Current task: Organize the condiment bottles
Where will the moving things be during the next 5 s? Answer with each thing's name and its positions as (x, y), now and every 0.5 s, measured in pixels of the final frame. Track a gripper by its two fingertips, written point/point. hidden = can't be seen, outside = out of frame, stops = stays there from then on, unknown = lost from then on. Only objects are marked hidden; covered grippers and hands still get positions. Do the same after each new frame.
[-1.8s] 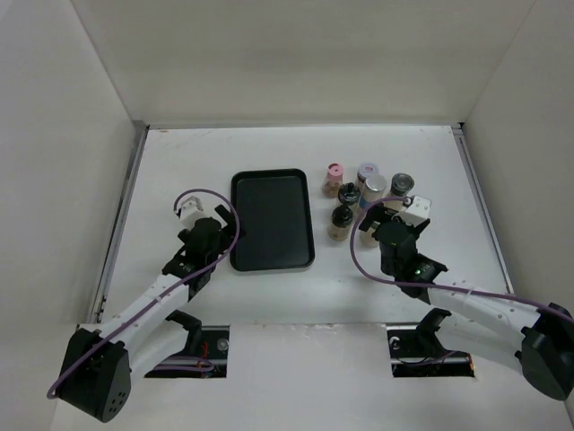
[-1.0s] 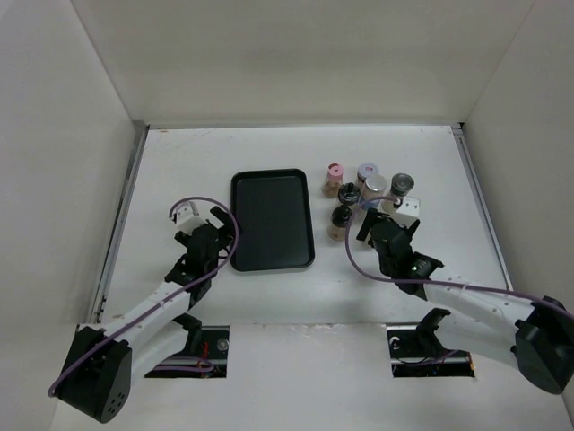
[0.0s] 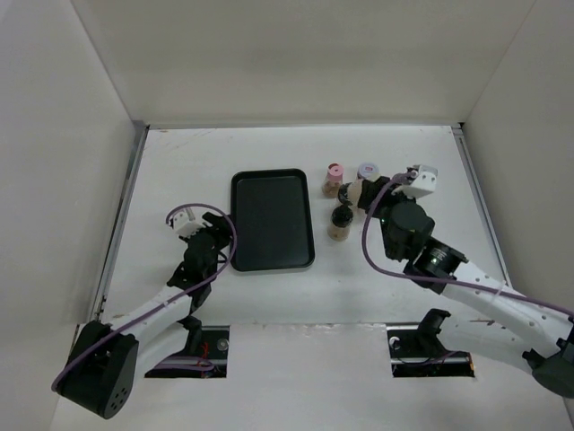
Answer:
cream bottle with yellow cap: (361, 191) (265, 183) (247, 189) stops
brown spice jar with black cap: (340, 222) (340, 222) (340, 222) (340, 222) (340, 222) (340, 222) hidden (271, 187) stops
robot's right gripper: (364, 179)/(382, 183) (254, 169)/(270, 166) (236, 184)/(261, 178) (286, 169)/(293, 167) (327, 219)/(357, 216) (329, 217)/(354, 215) (328, 210)/(351, 208) (270, 180)/(291, 177) (255, 181)/(280, 177) (289, 167)/(299, 166) (347, 187)/(368, 190)

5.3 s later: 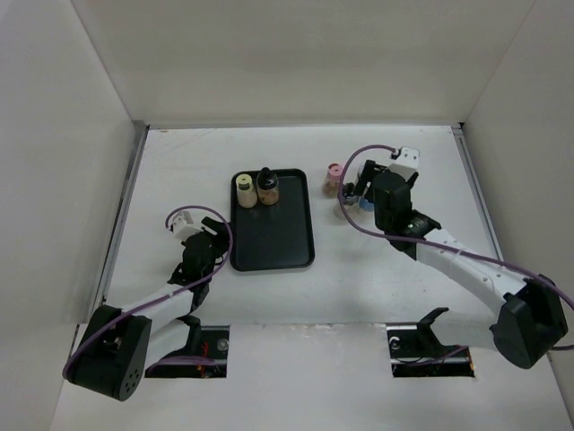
tall silver-lidded bottle with blue label: (370, 197) (370, 197) (370, 182) (346, 160) (288, 180) stops
white spice jar with black cap: (346, 201) (346, 201) (346, 201) (346, 201) (346, 201) (346, 201) hidden (346, 201) (346, 201) (333, 201) (274, 204)
robot's left gripper: (219, 234)/(232, 223) (219, 234)/(232, 224) (220, 234)/(233, 224) (220, 233)/(233, 222) (218, 230)/(231, 219) (219, 230)/(231, 220) (219, 231)/(231, 220) (217, 228)/(230, 218) (206, 227)/(218, 216) (208, 231)/(221, 219) (205, 232)/(216, 219)
robot's right gripper: (364, 174)/(390, 181) (361, 178)/(386, 183) (371, 175)/(392, 179) (332, 128)/(356, 129) (278, 170)/(297, 166) (278, 167)/(299, 164) (288, 162)/(310, 160) (336, 190)/(367, 190) (337, 192)/(363, 192) (325, 188)/(347, 187) (246, 202)/(267, 195)

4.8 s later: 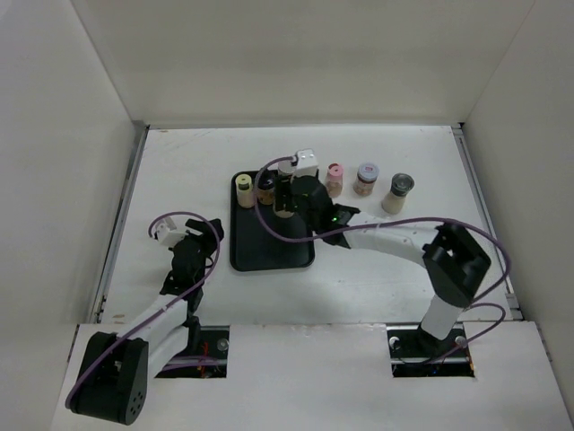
white spice jar with black cap: (283, 199) (261, 210) (250, 215) stops
white grinder with grey top: (397, 193) (397, 193) (397, 193) hidden (397, 193) (397, 193) (358, 198) (305, 203) (275, 205) stops
robot's right gripper: (275, 190)/(296, 186) (239, 207)/(259, 200) (238, 208)/(265, 198) (362, 163)/(380, 167) (390, 177)/(419, 187) (391, 178)/(412, 185) (371, 175)/(393, 180) (279, 196)/(300, 191) (261, 195)/(281, 189) (279, 181)/(305, 176) (329, 168)/(353, 169)

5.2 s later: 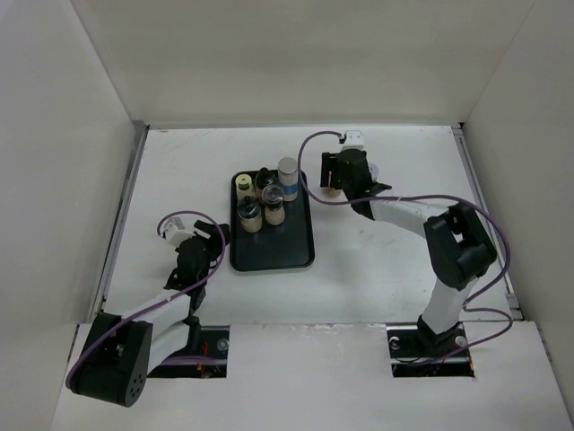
spice bottle with pink cap: (333, 181) (327, 182) (313, 188) (295, 206) stops
short jar with pale lilac lid: (366, 179) (366, 179) (366, 179) (366, 179) (366, 179) (366, 179) (366, 179) (362, 181) (321, 207) (271, 245) (256, 246)
robot's left gripper: (213, 238)/(225, 225) (214, 236)/(226, 223) (214, 236)/(226, 223) (213, 234)/(226, 221) (213, 234)/(226, 221) (213, 235)/(226, 222) (213, 235)/(226, 222) (213, 235)/(226, 222) (213, 233)/(225, 220) (208, 232)/(221, 218) (200, 235)/(216, 216)
robot's right gripper: (324, 172)/(346, 171) (328, 171)/(343, 170) (305, 180)/(321, 178) (287, 197)/(304, 193) (309, 187)/(330, 185) (359, 168)/(386, 174) (355, 166)/(379, 170) (357, 172)/(377, 175) (310, 199)/(332, 196) (248, 240)/(267, 230) (234, 241)/(261, 227)

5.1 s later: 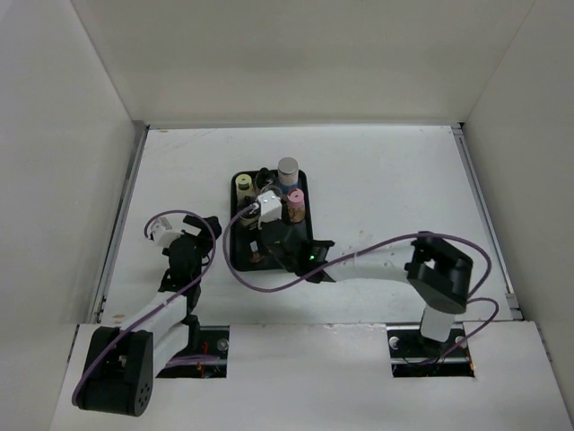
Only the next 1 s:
robot's right gripper: (241, 237)/(268, 223) (306, 208)/(336, 205) (307, 210)/(336, 207)

